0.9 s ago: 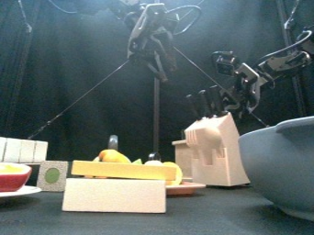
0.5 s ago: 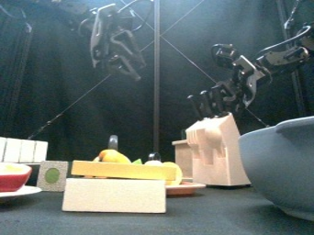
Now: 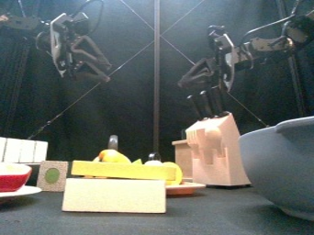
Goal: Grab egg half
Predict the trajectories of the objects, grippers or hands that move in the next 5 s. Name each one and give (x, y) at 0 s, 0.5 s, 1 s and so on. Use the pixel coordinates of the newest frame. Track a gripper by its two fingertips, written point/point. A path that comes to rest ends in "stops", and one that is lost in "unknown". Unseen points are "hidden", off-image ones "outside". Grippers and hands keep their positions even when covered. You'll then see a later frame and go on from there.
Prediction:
left gripper: (110, 67)/(108, 80) (91, 72)/(91, 85) (87, 73)/(87, 86) (83, 74)/(83, 88) (79, 74)/(79, 87) (75, 72)/(75, 85) (73, 71)/(74, 85) (76, 75)/(75, 88) (78, 77)/(76, 90) stops
right gripper: (179, 83)/(181, 86) (128, 73)/(130, 76) (110, 104)/(122, 110) (93, 134)/(114, 144) (94, 144)/(115, 154) (100, 149)/(119, 157) (97, 156)/(118, 160) (87, 165)/(114, 165) (85, 169)/(111, 168) (87, 169)/(109, 168) (88, 169)/(106, 167)

